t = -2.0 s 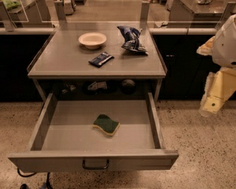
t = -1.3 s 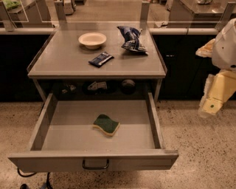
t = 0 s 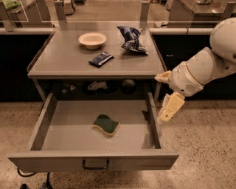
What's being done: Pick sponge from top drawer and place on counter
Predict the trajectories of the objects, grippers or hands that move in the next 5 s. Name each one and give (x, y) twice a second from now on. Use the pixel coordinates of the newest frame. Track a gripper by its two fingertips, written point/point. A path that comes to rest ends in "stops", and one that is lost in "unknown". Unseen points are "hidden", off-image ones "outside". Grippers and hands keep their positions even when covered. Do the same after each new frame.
robot gripper with yellow fingers: (160, 121)/(155, 78) (156, 124)/(154, 81) (143, 131)/(143, 89) (122, 142)/(127, 99) (107, 149)/(115, 103) (106, 143)/(112, 101) (99, 135)/(107, 99) (93, 133)/(103, 97) (92, 134)/(104, 95) (94, 137)/(108, 99) (94, 137)/(108, 99)

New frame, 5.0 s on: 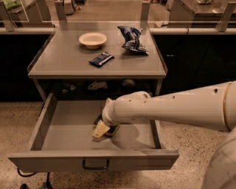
green and yellow sponge: (106, 125) (107, 124) (108, 124) (108, 123) (110, 120) (111, 116) (111, 116) (109, 107) (104, 92) (101, 82) (101, 82)
robot gripper with yellow fingers: (94, 137)/(108, 99) (96, 135)/(110, 102) (105, 134)/(121, 105) (105, 134)/(120, 106) (105, 130)/(116, 110) (106, 126)/(113, 112) (107, 126)/(113, 114) (106, 118)/(112, 106) (101, 106)/(107, 90) (98, 97)/(105, 80) (98, 97)/(105, 80)

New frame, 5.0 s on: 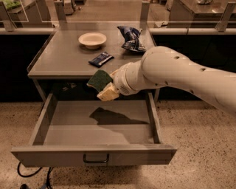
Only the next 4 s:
green and yellow sponge: (101, 82) (103, 54) (108, 20) (115, 7) (122, 10) (129, 29) (135, 47) (135, 57) (136, 57)
robot gripper with yellow fingers: (98, 97)/(105, 80) (100, 71)/(106, 53) (105, 36)/(111, 19) (112, 22)/(118, 7) (119, 24)/(125, 10) (125, 41)/(131, 28) (131, 58)/(137, 46) (131, 67)/(138, 55) (131, 67)/(138, 56)

